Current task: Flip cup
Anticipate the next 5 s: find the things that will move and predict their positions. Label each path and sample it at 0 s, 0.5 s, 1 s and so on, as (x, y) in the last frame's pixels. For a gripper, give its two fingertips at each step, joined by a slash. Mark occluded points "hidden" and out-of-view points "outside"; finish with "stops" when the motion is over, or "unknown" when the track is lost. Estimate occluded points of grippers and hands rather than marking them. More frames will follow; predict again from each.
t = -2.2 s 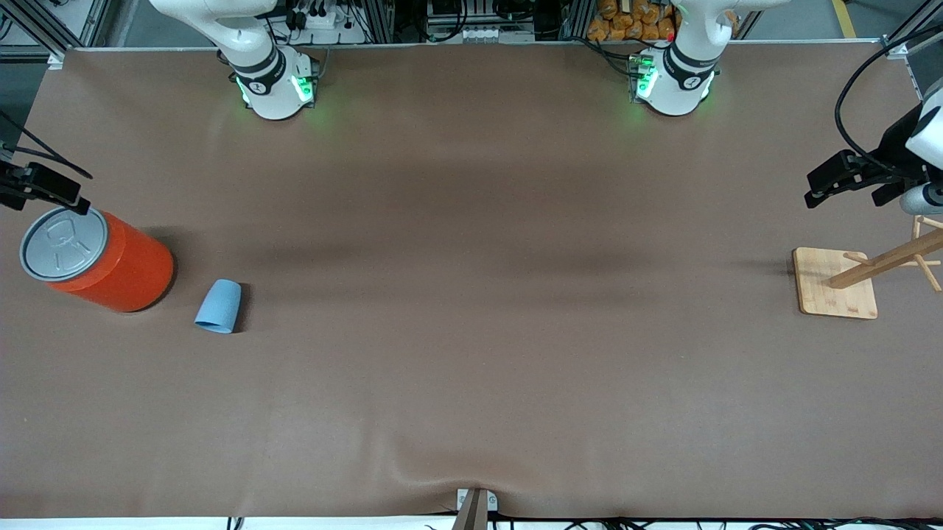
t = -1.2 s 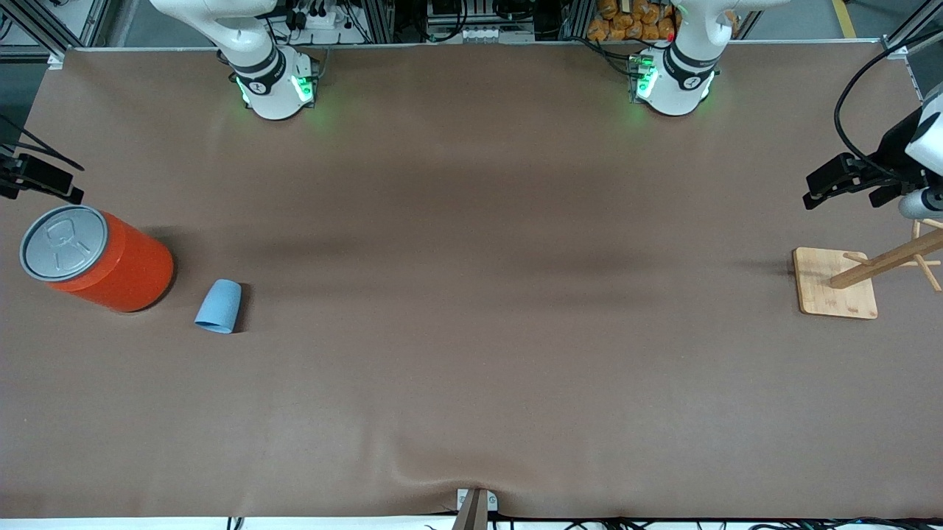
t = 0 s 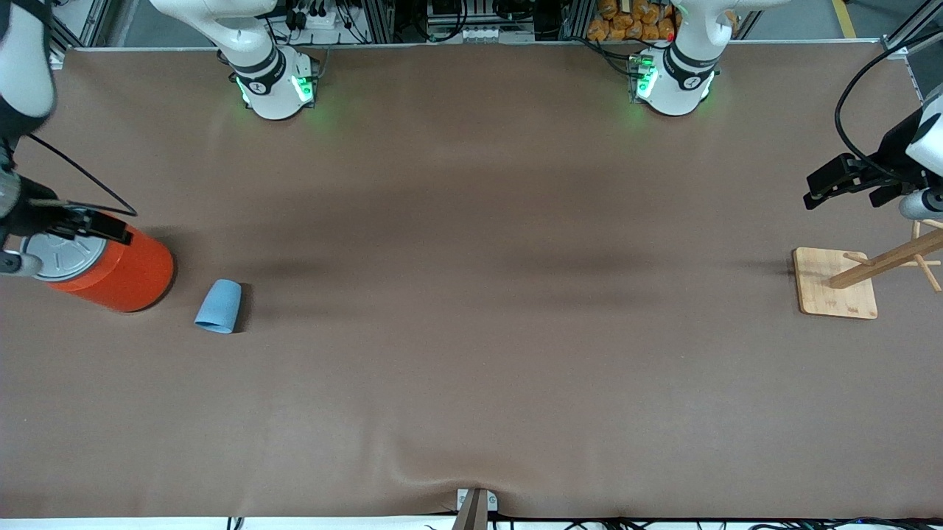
blue plastic cup: (220, 306) (220, 306) (220, 306) (220, 306) (218, 307) (217, 308) (206, 317) (194, 327) (239, 334) (347, 321) (434, 308)
robot's right gripper: (76, 235)/(128, 239) (136, 266)/(180, 271) (178, 295)/(219, 297) (203, 299)/(242, 297) (196, 312)/(235, 309) (199, 321)/(234, 317) (189, 330)/(224, 321) (173, 340)/(209, 321) (214, 355)/(243, 325) (342, 340)/(358, 305) (465, 317)/(467, 286)

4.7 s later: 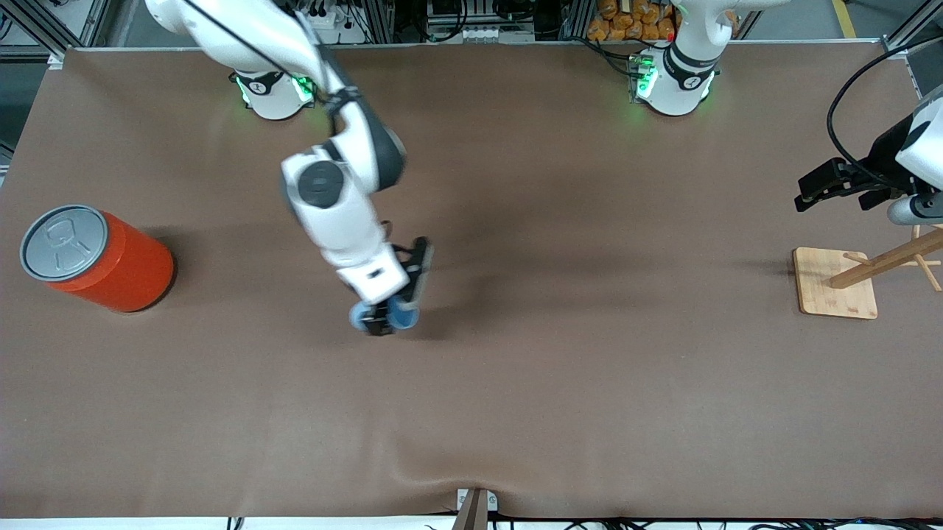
blue plastic cup: (385, 315) (457, 305) (481, 303) (486, 300) (488, 315) (489, 325) (489, 329) (489, 329) (489, 325) stops
robot's left gripper: (800, 207)/(859, 204) (800, 207)/(859, 205) (797, 207)/(855, 205) (795, 208)/(852, 207) (792, 208)/(848, 207) (739, 214)/(781, 218) (672, 268)/(698, 278) (603, 297)/(621, 306) (545, 305)/(558, 313) (528, 312)/(541, 320) (497, 308)/(509, 315)
robot's right gripper: (387, 332)/(397, 297) (478, 316)/(479, 286) (485, 319)/(486, 285) (487, 318)/(487, 284) (490, 321)/(491, 285) (438, 311)/(459, 273) (273, 330)/(317, 297) (113, 312)/(170, 291) (75, 225)/(134, 217) (65, 199)/(121, 201) (43, 196)/(98, 201)

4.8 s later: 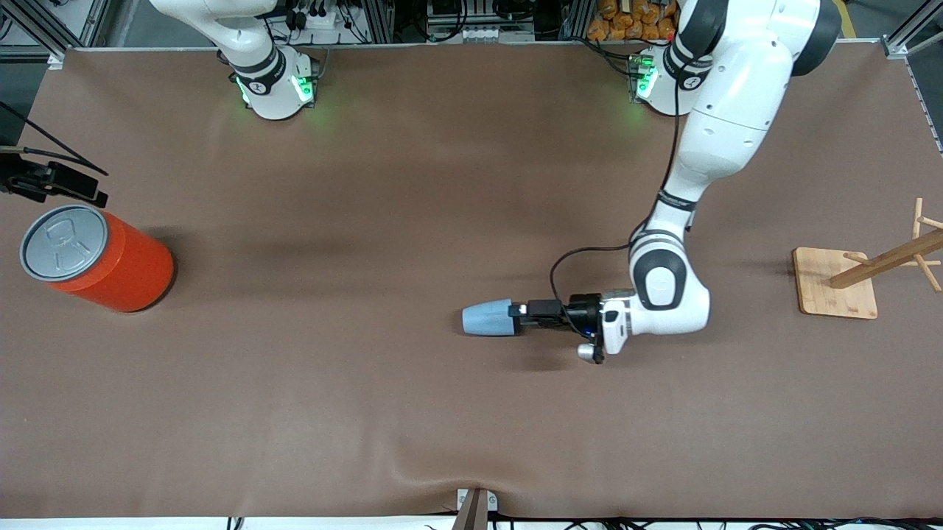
blue plastic cup: (489, 318) (489, 317) (489, 317) (488, 318) (496, 320) (541, 319) (642, 310) (703, 296) (694, 290) stops
robot's left gripper: (507, 312)/(518, 318) (503, 311)/(514, 318) (487, 300)/(499, 307) (497, 311)/(500, 312) (499, 311)/(500, 312) (542, 312)/(543, 312) (639, 295)/(642, 295) (700, 278)/(702, 278) (686, 273)/(695, 274) (673, 274)/(713, 277) (693, 274)/(741, 279)
robot's right gripper: (47, 197)/(103, 201) (48, 196)/(103, 201) (54, 195)/(110, 200) (46, 179)/(104, 183) (57, 182)/(116, 184) (52, 182)/(112, 184) (43, 181)/(101, 185) stops

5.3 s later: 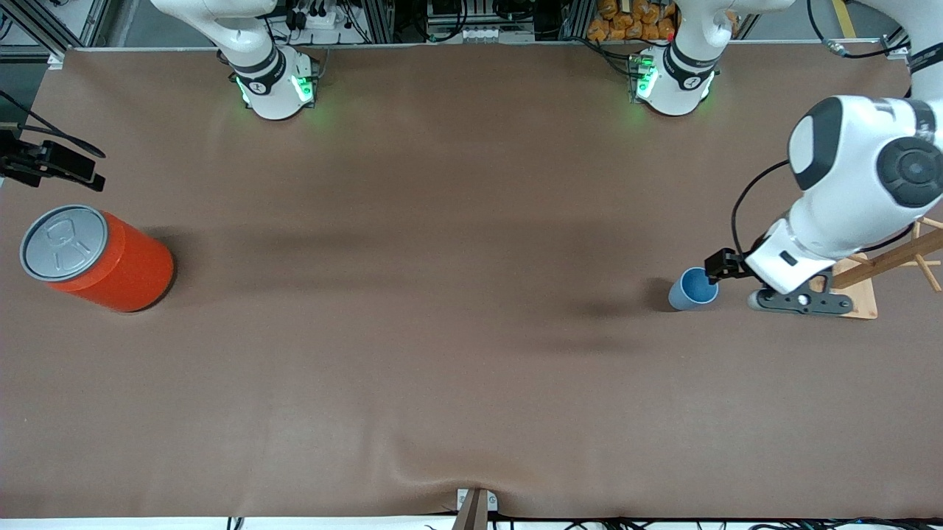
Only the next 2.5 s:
robot's left gripper: (713, 281)/(764, 284) (737, 284)/(791, 286) (786, 251)/(845, 252) (817, 178)/(882, 178) (843, 173)/(909, 169) (835, 170)/(899, 166)

